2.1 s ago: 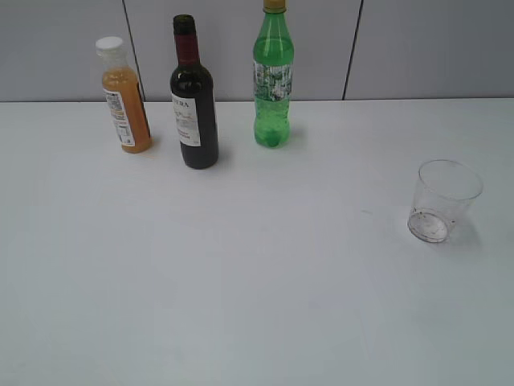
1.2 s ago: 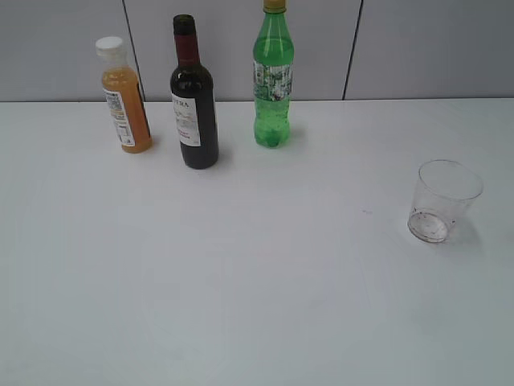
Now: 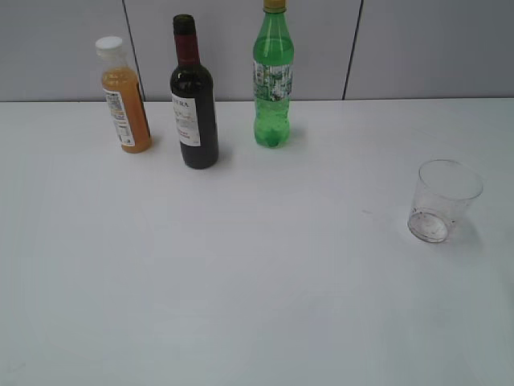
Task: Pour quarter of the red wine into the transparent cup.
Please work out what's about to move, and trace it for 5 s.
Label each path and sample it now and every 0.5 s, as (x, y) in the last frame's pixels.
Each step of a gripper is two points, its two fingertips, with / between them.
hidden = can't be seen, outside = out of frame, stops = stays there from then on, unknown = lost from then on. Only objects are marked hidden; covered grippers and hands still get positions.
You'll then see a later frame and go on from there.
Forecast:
transparent plastic cup: (443, 200) (443, 200) (443, 200) (443, 200) (443, 200) (443, 200) (443, 200) (442, 200) (439, 195) (409, 168) (363, 158)
robot's right gripper: outside (463, 209)/outside (443, 241)/(493, 228) (438, 220)/(490, 207) (427, 228)/(476, 218) (420, 232)/(467, 225) (412, 229)/(457, 223) (402, 221)/(444, 214) (400, 215)/(436, 209) (395, 210)/(430, 202) (318, 183)/(334, 152)

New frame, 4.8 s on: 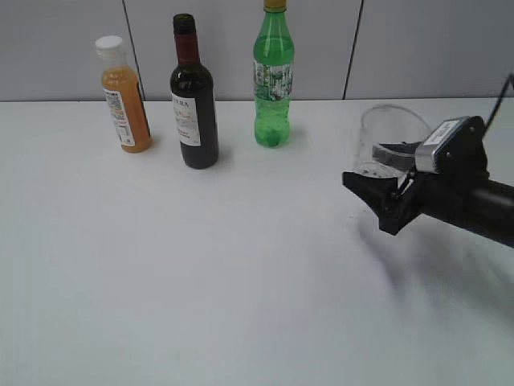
transparent plastic cup: (389, 150) (309, 177) (255, 199) (243, 208) stops
robot's right gripper: (345, 177)/(370, 153) (269, 200)/(278, 166) (225, 240)/(228, 203) (221, 246)/(225, 211) (219, 244)/(222, 210) (231, 247)/(233, 208) (288, 228)/(294, 190) (380, 116)/(409, 89) outside outside outside

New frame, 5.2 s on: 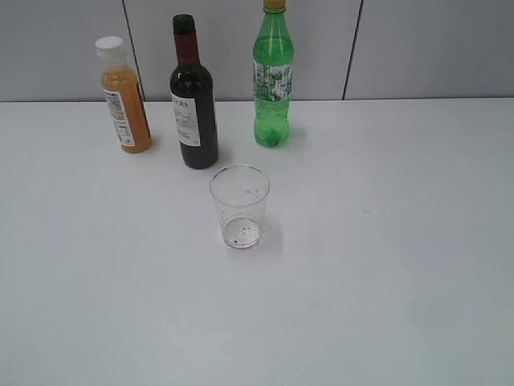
robot's left gripper: outside outside outside outside outside outside outside outside outside/(46, 111) (84, 106)/(133, 121) (128, 118)/(173, 134)

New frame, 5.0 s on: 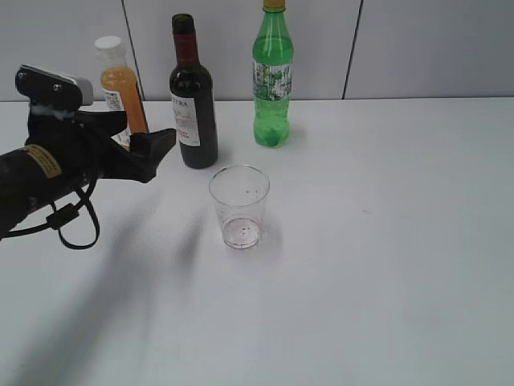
red wine bottle: (193, 98) (193, 98) (193, 98) (193, 98) (193, 98) (192, 97) (187, 103) (174, 80) (136, 77) (143, 99) (133, 104)
robot's left gripper: (126, 119)/(171, 135) (154, 114)/(196, 129) (169, 111)/(208, 124) (177, 111)/(214, 123) (189, 111)/(226, 120) (190, 111)/(222, 118) (187, 113)/(218, 120) (174, 94)/(207, 102) (127, 84)/(165, 103) (118, 108)/(152, 137) (106, 92)/(135, 129)

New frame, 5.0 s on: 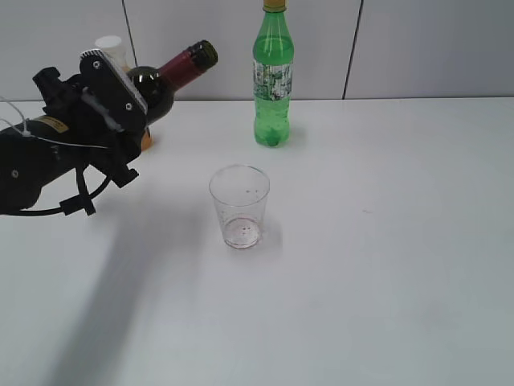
red wine bottle: (134, 104) (121, 107) (123, 118) (125, 129) (128, 132) (131, 131) (134, 122) (135, 105) (143, 87) (171, 75) (184, 87)
robot's left gripper: (107, 94)/(136, 130) (88, 86)/(114, 127) (98, 90)/(115, 131) (105, 100)/(116, 140) (109, 96)/(119, 136) (113, 96)/(125, 136) (114, 98)/(142, 134) (126, 107)/(165, 127) (146, 97)/(182, 108) (177, 88)/(209, 95) (188, 98)/(218, 106)

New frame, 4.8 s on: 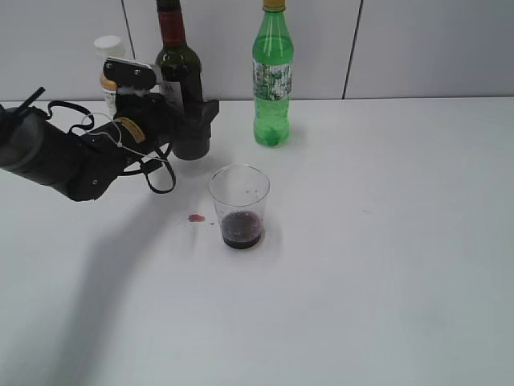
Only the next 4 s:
red wine bottle: (182, 82) (188, 94) (192, 101) stops
robot's left gripper: (184, 96)/(215, 104) (190, 110)/(219, 118) (197, 110)/(225, 121) (187, 64)/(224, 77) outside outside outside outside outside

